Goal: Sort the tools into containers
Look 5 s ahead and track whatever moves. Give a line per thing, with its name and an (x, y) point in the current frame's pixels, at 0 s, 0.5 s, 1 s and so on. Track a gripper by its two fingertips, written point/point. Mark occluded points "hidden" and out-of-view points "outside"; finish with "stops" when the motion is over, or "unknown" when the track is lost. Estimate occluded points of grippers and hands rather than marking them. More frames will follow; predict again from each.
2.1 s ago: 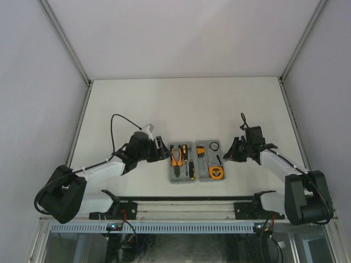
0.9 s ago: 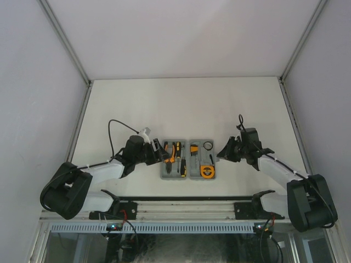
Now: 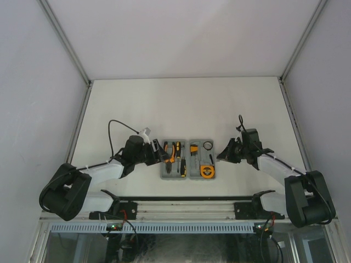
robot's left gripper: (163, 159)/(171, 156) (162, 157)/(165, 156) (163, 157)/(165, 156) (170, 146)/(172, 145) (189, 148)/(191, 147) (169, 144)/(176, 143) (156, 152)/(166, 149) (161, 154)/(169, 152) (161, 151)/(165, 150) (164, 146)/(166, 145) (182, 142)/(183, 142)

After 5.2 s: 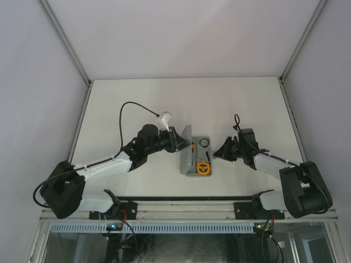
robot's left gripper: (189, 144)/(190, 144) (202, 154)/(203, 154) (205, 153)/(205, 153) (203, 152)/(203, 152) (199, 152)/(199, 152) (196, 153)/(196, 153) stops
robot's right gripper: (214, 155)/(214, 155) (214, 155)/(214, 155) (215, 156)/(215, 156) (215, 154)/(217, 154) (215, 152)/(223, 155) (208, 158)/(215, 160) (207, 156)/(212, 157) (206, 154)/(211, 155) (204, 151)/(208, 152) (204, 151)/(206, 151) (202, 151)/(204, 151)

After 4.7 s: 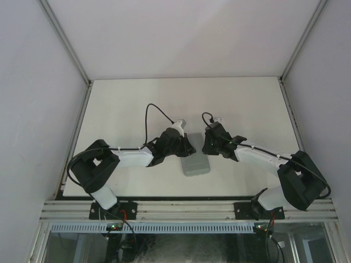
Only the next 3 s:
robot's left gripper: (195, 151)/(195, 151) (195, 151)/(195, 151) (195, 151)/(195, 151) (192, 151)/(192, 151) (172, 141)/(178, 141) (132, 142)/(147, 140) (118, 156)/(135, 151)
robot's right gripper: (203, 151)/(206, 151) (202, 151)/(204, 151) (201, 151)/(203, 151) (207, 147)/(211, 147) (228, 139)/(241, 140) (240, 145)/(258, 147) (239, 147)/(257, 150)

